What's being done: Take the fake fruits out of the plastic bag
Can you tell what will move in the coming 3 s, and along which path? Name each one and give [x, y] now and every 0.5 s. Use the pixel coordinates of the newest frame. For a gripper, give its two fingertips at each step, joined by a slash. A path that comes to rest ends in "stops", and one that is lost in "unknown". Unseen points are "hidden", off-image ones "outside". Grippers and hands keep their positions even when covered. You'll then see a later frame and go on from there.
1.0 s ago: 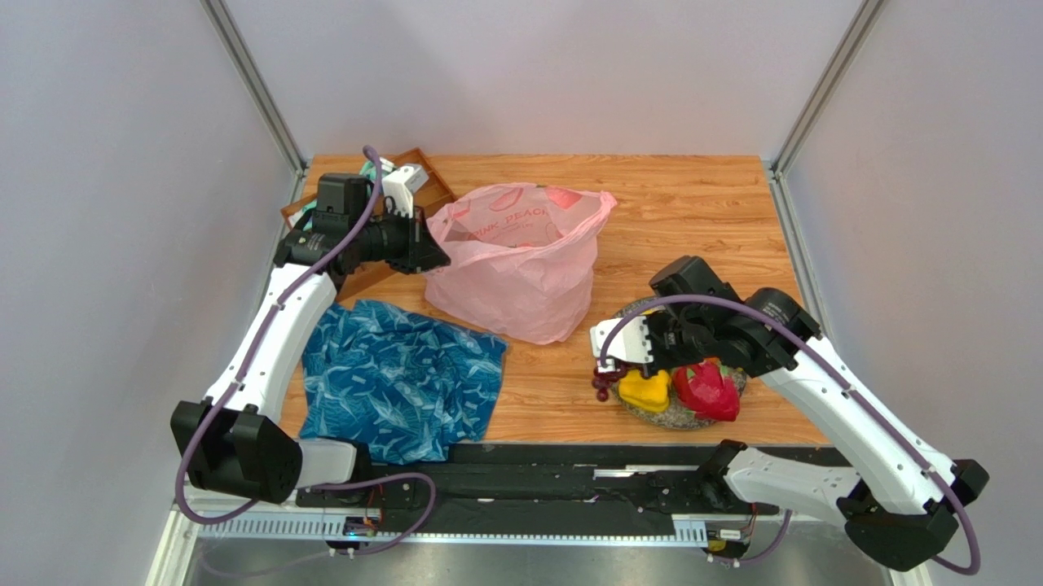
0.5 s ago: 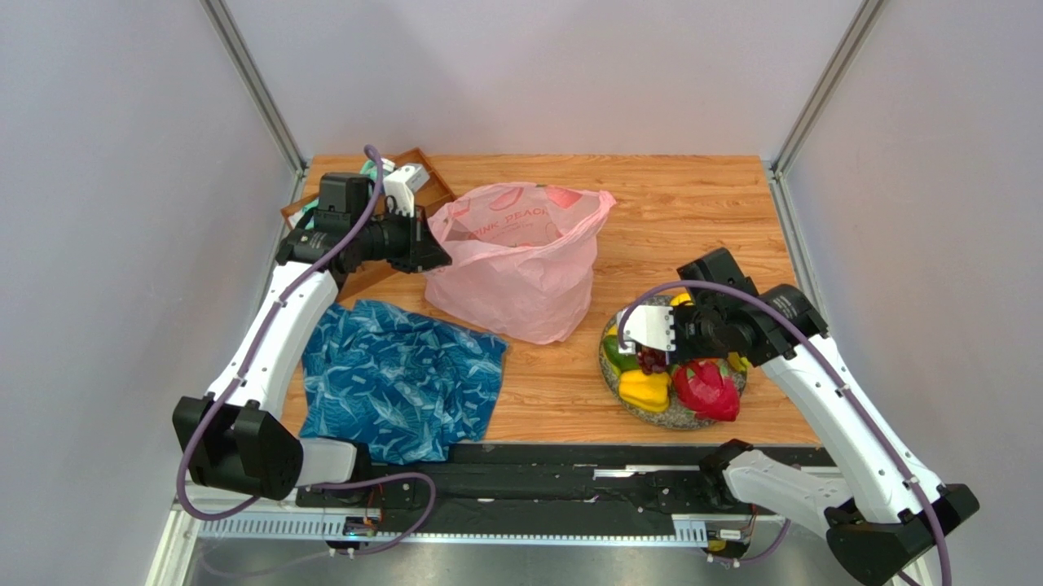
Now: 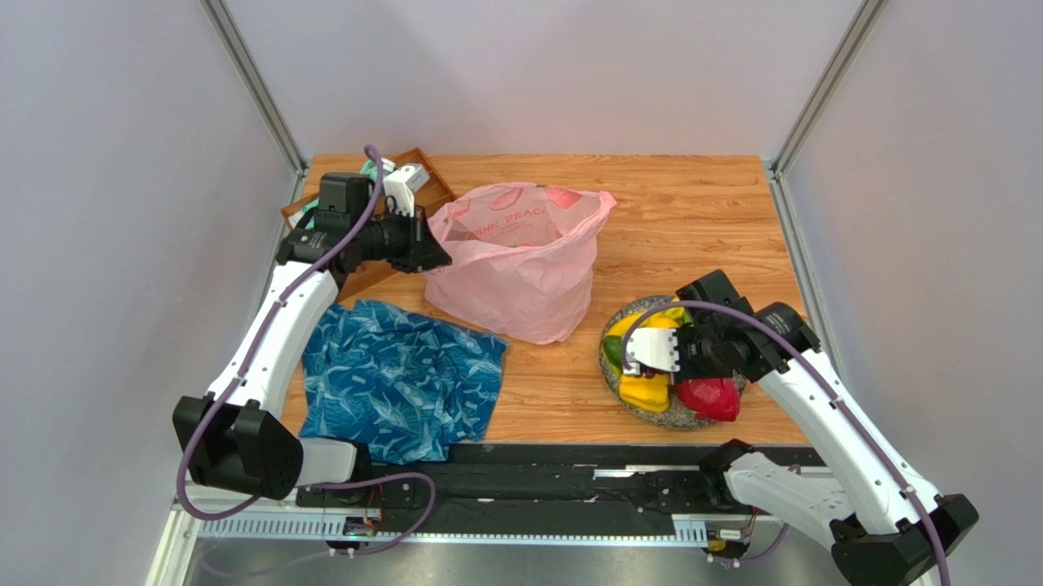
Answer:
dark purple grape bunch: [652, 363] [662, 382] [674, 395] [682, 393] stops
robot's left gripper: [450, 259]/[450, 259] [451, 259]/[451, 259] [451, 259]/[451, 259] [451, 259]/[451, 259] [452, 259]/[452, 259] [430, 241]/[463, 251] [394, 213]/[435, 231]
robot's right gripper: [702, 359]/[702, 358] [711, 368]/[710, 364] [712, 378]/[711, 361] [713, 381]/[712, 362] [716, 384]/[714, 357] [725, 372]/[739, 317] [687, 261]/[738, 243]

